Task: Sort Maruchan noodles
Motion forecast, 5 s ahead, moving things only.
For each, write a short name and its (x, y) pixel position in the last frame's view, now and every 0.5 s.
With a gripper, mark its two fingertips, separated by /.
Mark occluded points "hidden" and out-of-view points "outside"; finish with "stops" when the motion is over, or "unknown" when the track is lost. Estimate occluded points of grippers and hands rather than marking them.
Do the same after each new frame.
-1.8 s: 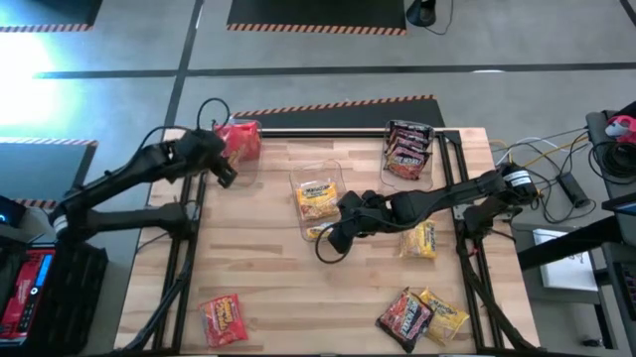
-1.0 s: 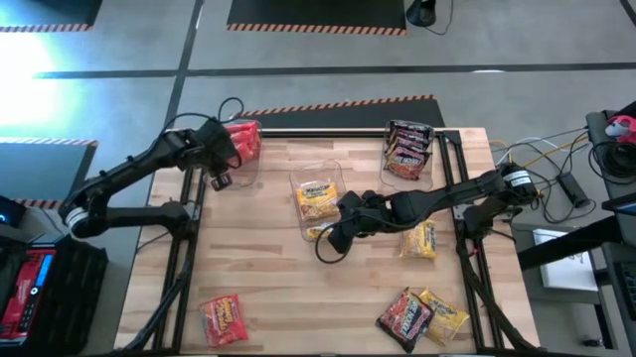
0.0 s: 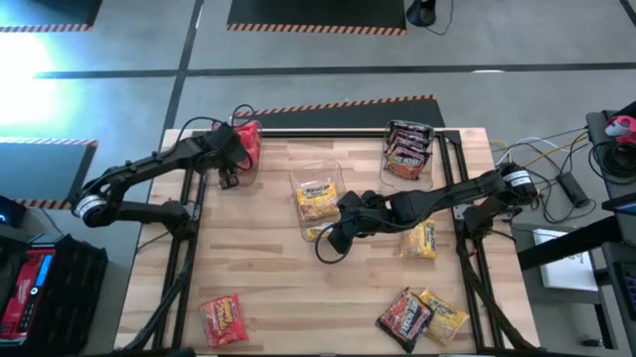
red noodle packet: (224, 320) (224, 320) (224, 320) (224, 320) (224, 320) (224, 320) (224, 320) (224, 320) (231, 313) (260, 284) (279, 266)
robot's left gripper: (230, 156)/(233, 165) (225, 137)/(229, 146) (227, 140)/(233, 149) (254, 189)/(260, 196) (238, 234)/(245, 241) (232, 276)/(238, 284) (210, 313)/(215, 323) (212, 315)/(215, 325) (221, 306)/(224, 315) (256, 273)/(260, 281) (264, 267)/(268, 276)

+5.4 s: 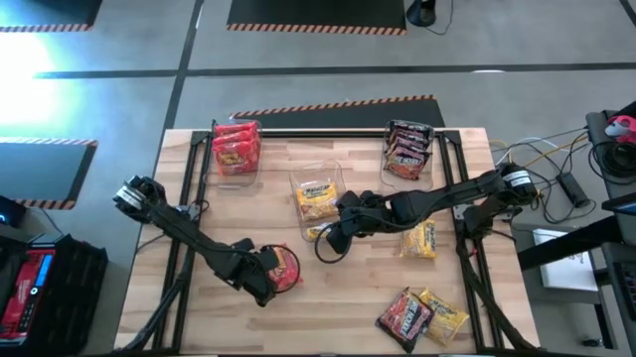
red noodle packet: (280, 268) (278, 268) (262, 273) (278, 271) (281, 270) (280, 270) (278, 271) (277, 274) (276, 276) stops
robot's left gripper: (262, 268)/(266, 277) (259, 269)/(263, 278) (252, 275)/(256, 284) (255, 274)/(259, 283) (261, 277)/(265, 286) (268, 273)/(272, 281) (267, 271)/(272, 279) (262, 280)/(266, 288) (258, 283)/(263, 291) (262, 281)/(266, 289) (264, 283)/(268, 291)
robot's right gripper: (330, 225)/(338, 216) (330, 225)/(338, 216) (329, 225)/(337, 216) (323, 224)/(331, 215) (315, 264)/(323, 258) (310, 278)/(318, 272) (303, 276)/(310, 271) (301, 269)/(309, 263) (301, 266)/(309, 261) (301, 267)/(309, 262) (302, 274)/(311, 268)

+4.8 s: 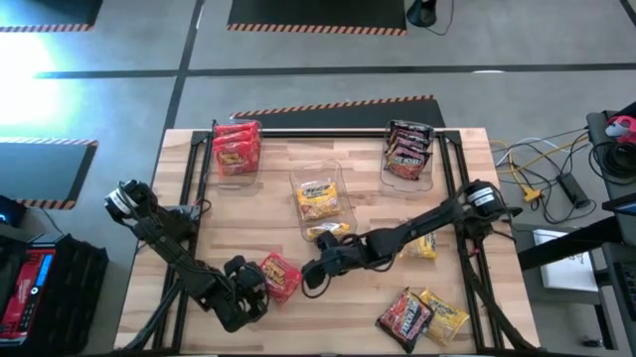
red noodle packet: (278, 278) (278, 283) (279, 286) (280, 286) (256, 305) (301, 301) (306, 308) (306, 305) (303, 299) (300, 292) (299, 290)
robot's left gripper: (263, 281)/(267, 289) (266, 287)/(270, 296) (272, 293)/(275, 302) (272, 294)/(275, 304) (263, 300)/(265, 309) (268, 295)/(271, 304) (276, 291)/(278, 300) (282, 295)/(283, 303) (290, 299)/(291, 307) stops
robot's right gripper: (302, 271)/(311, 266) (301, 274)/(309, 268) (301, 274)/(310, 268) (301, 273)/(309, 268) (301, 276)/(310, 270) (291, 287)/(298, 281) (291, 292)/(298, 286) (301, 318)/(307, 312) (300, 297)/(307, 290) (299, 295)/(306, 288) (302, 290)/(308, 283)

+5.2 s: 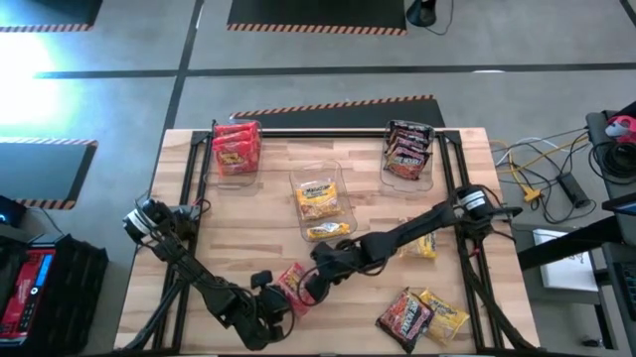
red noodle packet: (299, 290) (297, 289) (296, 288) (298, 285) (299, 288) (304, 291) (319, 286) (321, 279) (313, 260) (304, 254) (300, 247)
robot's left gripper: (288, 299)/(290, 307) (287, 298)/(289, 305) (283, 299)/(285, 306) (283, 296)/(285, 303) (284, 294)/(286, 301) (284, 294)/(287, 302) (283, 286)/(285, 293) (286, 279)/(287, 287) (279, 253)/(280, 261) (274, 242)/(275, 250) (275, 235)/(275, 251)
robot's right gripper: (308, 287)/(316, 280) (308, 290)/(315, 282) (306, 283)/(313, 275) (298, 283)/(305, 277) (292, 296)/(298, 290) (302, 299)/(305, 296) (318, 293)/(320, 288) (320, 288)/(321, 283) (312, 268)/(314, 262) (304, 263)/(306, 257) (306, 263)/(306, 257)

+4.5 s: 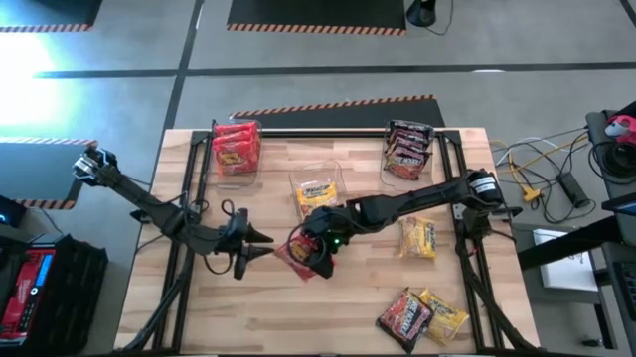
red noodle packet: (304, 254) (300, 247) (295, 240) (290, 237) (285, 239) (287, 240) (283, 231) (273, 219) (266, 199) (265, 175) (269, 159)
robot's left gripper: (274, 242)/(275, 250) (275, 235)/(275, 251) (282, 233)/(282, 252) (284, 235)/(284, 253) (284, 238)/(284, 249) (283, 239)/(283, 249) (270, 226)/(271, 235) (266, 217)/(267, 227) (253, 192)/(257, 201) (256, 172)/(261, 180) (264, 160)/(267, 168)
robot's right gripper: (304, 263)/(306, 257) (306, 263)/(306, 257) (299, 247)/(298, 239) (291, 247)/(289, 239) (290, 248)/(288, 238) (315, 243)/(315, 229) (331, 253)/(333, 241) (312, 243)/(316, 232) (302, 219)/(305, 209) (285, 193)/(287, 184) (290, 174)/(292, 166)

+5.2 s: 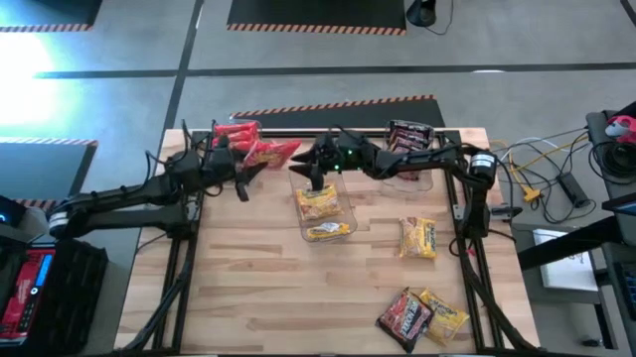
red noodle packet: (270, 155) (264, 132) (249, 122) (235, 128) (245, 131) (258, 131) (271, 131) (275, 127) (277, 131) (285, 136) (306, 156)
robot's left gripper: (265, 154)/(268, 163) (255, 126)/(261, 135) (253, 124)/(256, 132) (229, 131)/(230, 137) (244, 134)/(244, 139) (255, 131)/(255, 135) (267, 132)/(266, 137) (271, 130)/(271, 134) (273, 135)/(272, 141) (276, 142)/(274, 149) (275, 152)/(276, 166)
robot's right gripper: (290, 166)/(292, 159) (284, 153)/(285, 146) (280, 151)/(281, 147) (279, 154)/(279, 148) (278, 146)/(279, 139) (279, 144)/(280, 134) (279, 144)/(280, 131) (279, 142)/(280, 131) (281, 146)/(280, 141) (288, 149)/(288, 145) (320, 164)/(320, 159)

